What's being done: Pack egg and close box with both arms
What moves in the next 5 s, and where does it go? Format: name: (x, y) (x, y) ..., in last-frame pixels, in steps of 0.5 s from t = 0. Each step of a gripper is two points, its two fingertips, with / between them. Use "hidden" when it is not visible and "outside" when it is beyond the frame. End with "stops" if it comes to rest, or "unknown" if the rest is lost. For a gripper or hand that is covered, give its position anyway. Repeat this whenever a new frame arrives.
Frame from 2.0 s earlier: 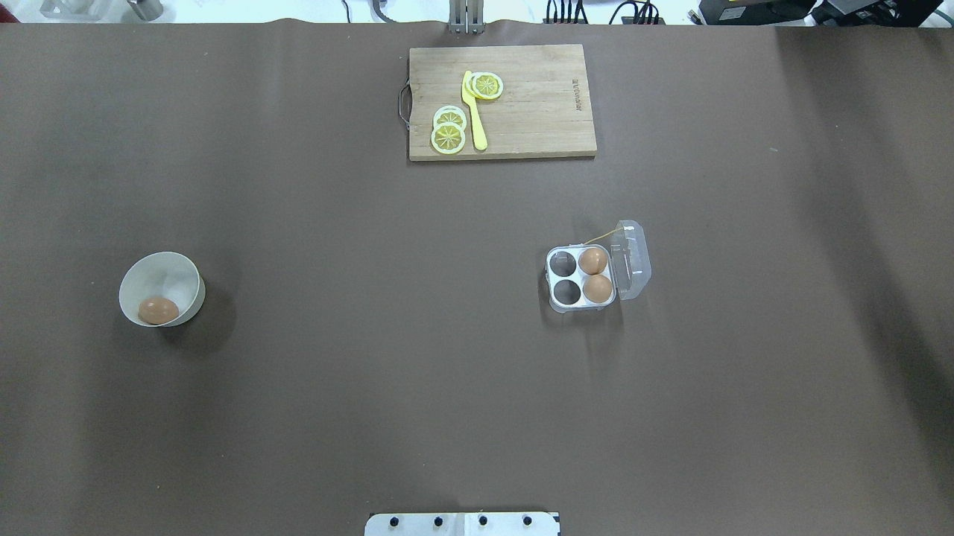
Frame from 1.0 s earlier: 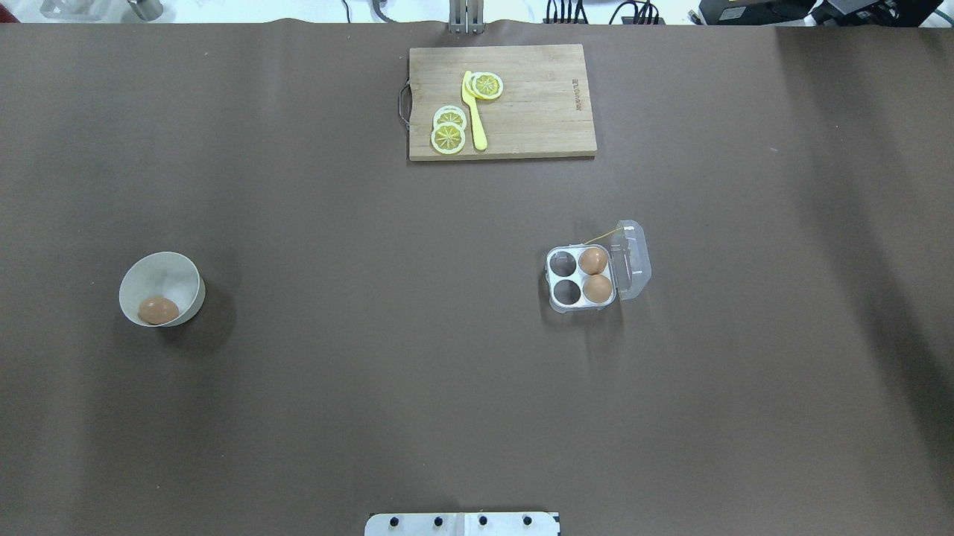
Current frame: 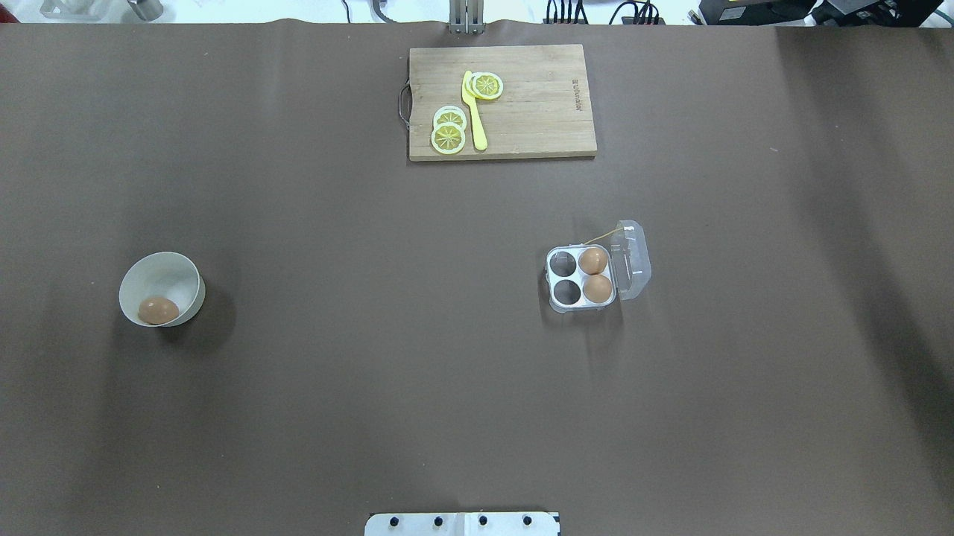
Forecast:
robot's left gripper: outside outside outside outside/(36, 190) (44, 199)/(86, 219) (84, 221)/(124, 239) (104, 235)/(141, 253) (101, 232)/(138, 254) (97, 236)/(123, 271) (110, 257)/(128, 299) (135, 264)/(150, 304)

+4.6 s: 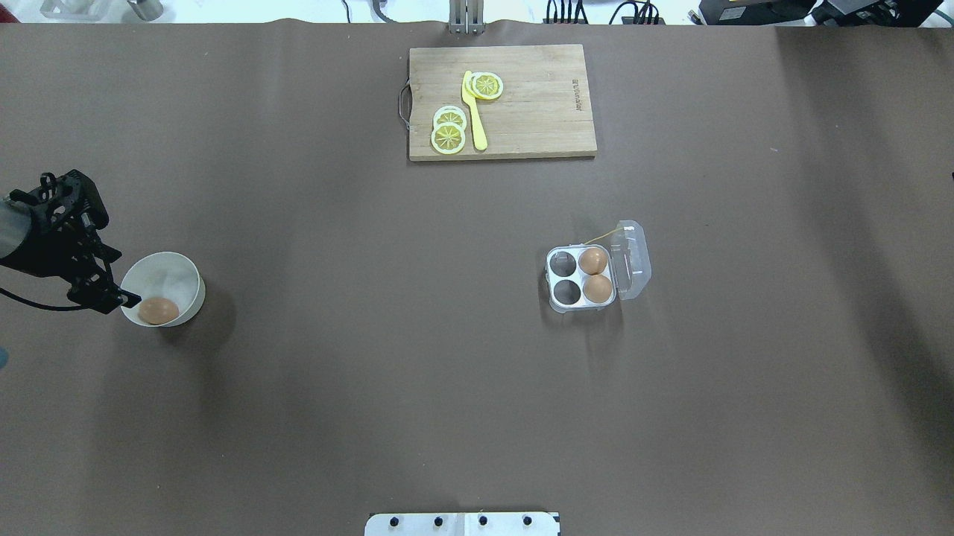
robot's left gripper: (119, 260)/(136, 301) (139, 269)/(152, 307) (141, 276)/(152, 314) (140, 278)/(150, 316) (146, 273)/(158, 310) stops

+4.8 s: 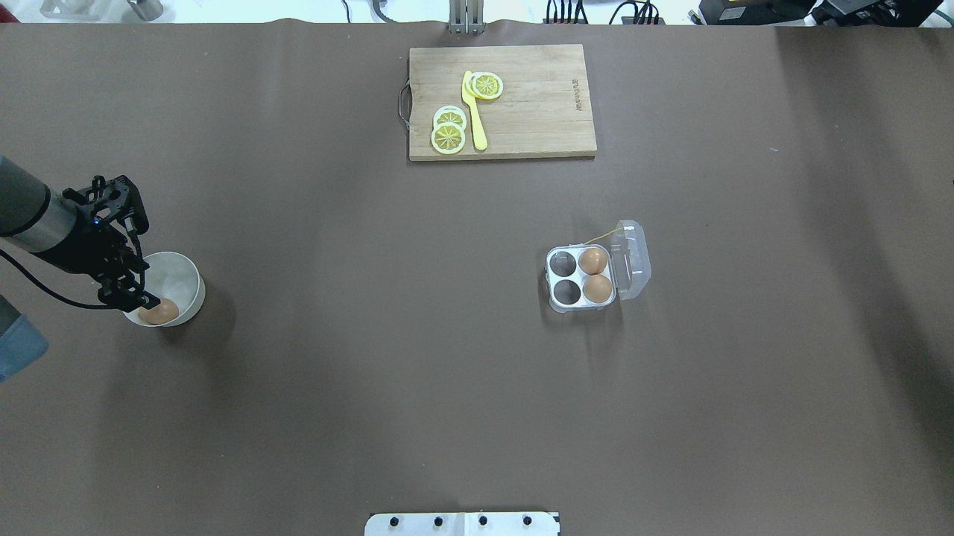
brown egg: (158, 310) (158, 308) (158, 306) (158, 304) (157, 300) (157, 299) (161, 297) (166, 295) (191, 287) (231, 273) (298, 272)
robot's left gripper: (146, 271)/(156, 304) (150, 272)/(160, 306) (156, 275)/(166, 309) (152, 274)/(162, 308) (154, 278)/(165, 311) (156, 285)/(164, 312) (159, 286)/(167, 310) (168, 287)/(177, 310) (186, 279)/(197, 301) (233, 260)/(248, 279) (304, 261)/(323, 276)

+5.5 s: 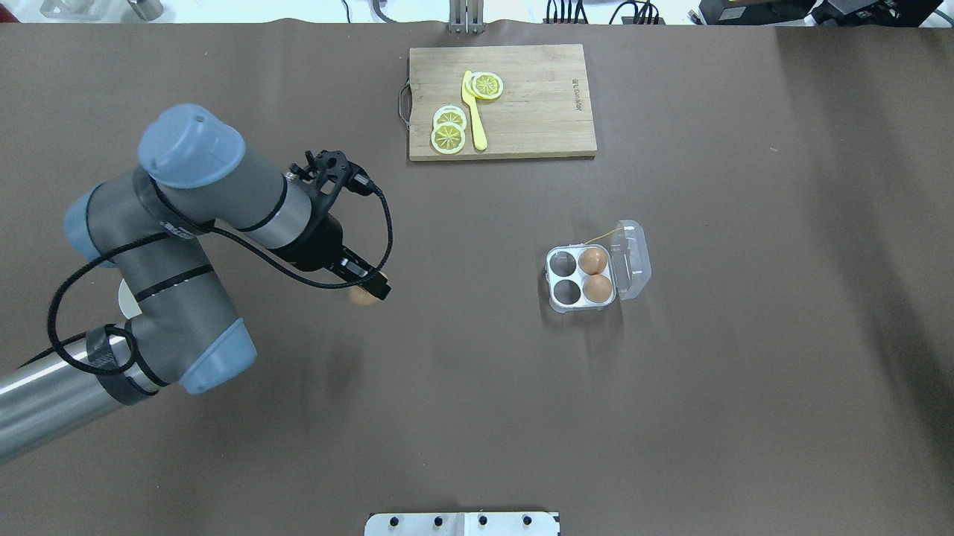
brown egg: (367, 290) (451, 304) (508, 300) (539, 294) (566, 288) stops
robot's left gripper: (375, 283)/(397, 297) (443, 293)/(469, 306) (496, 288)/(524, 300) (531, 286)/(561, 297) (558, 273)/(588, 283) (565, 267)/(594, 277) (560, 264)/(588, 273) (560, 263)/(588, 273) (558, 263)/(591, 274) (553, 260)/(596, 275) (506, 233)/(560, 253)

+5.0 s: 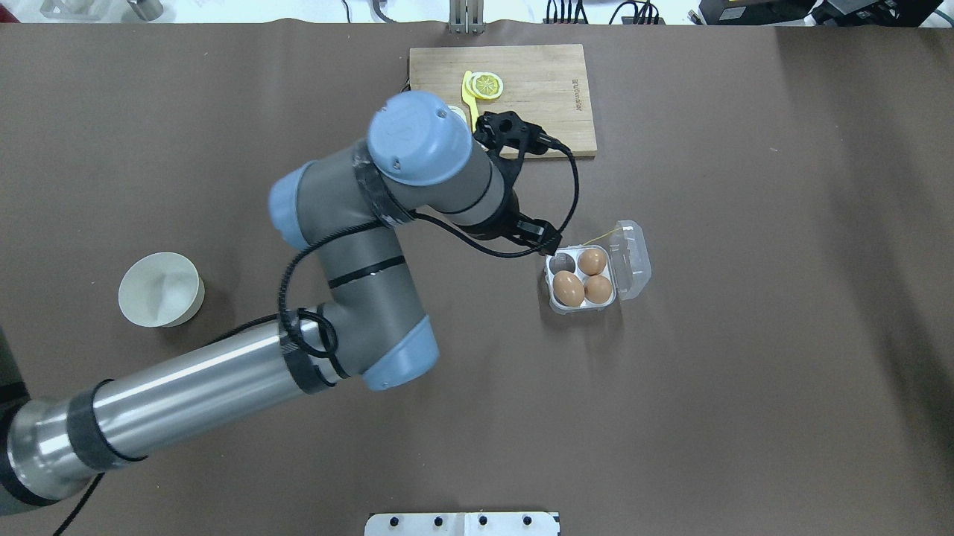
robot's left gripper: (492, 227)/(545, 248) (309, 170)/(355, 200) (139, 152)/(182, 188) outside/(41, 205) outside outside outside outside outside outside outside
robot's right gripper: outside outside outside outside outside (934, 267)/outside (886, 278)/(929, 290) (875, 282)/(905, 291) (853, 289)/(856, 290) (802, 272)/(802, 272) (741, 264)/(741, 264)

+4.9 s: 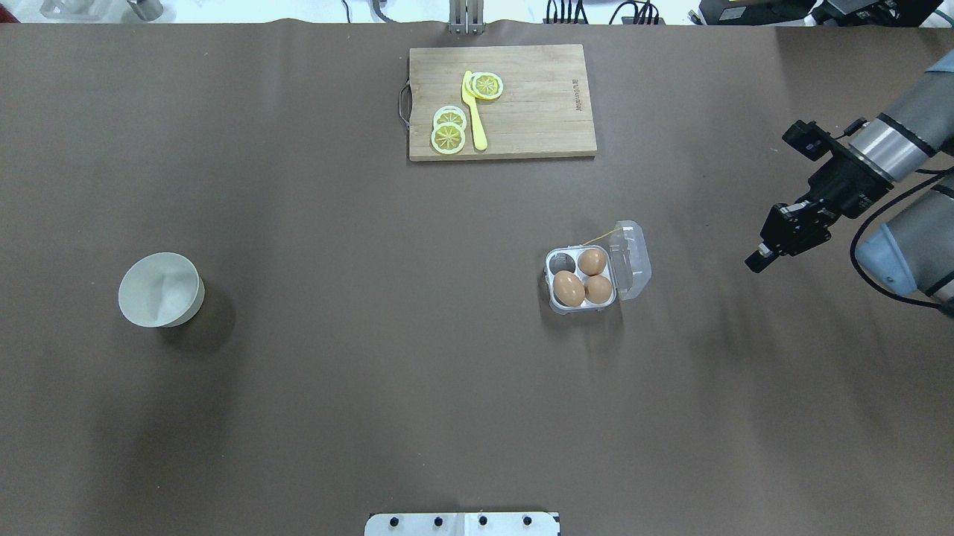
robot's right gripper: (753, 265)/(753, 265) (701, 263)/(701, 263) (661, 249)/(661, 249) (642, 234)/(642, 234) (626, 222)/(626, 222) (606, 214)/(606, 214) (589, 220)/(589, 220) (593, 212)/(593, 212) (654, 186)/(654, 186) (730, 183)/(754, 193) (819, 188)/(860, 204)

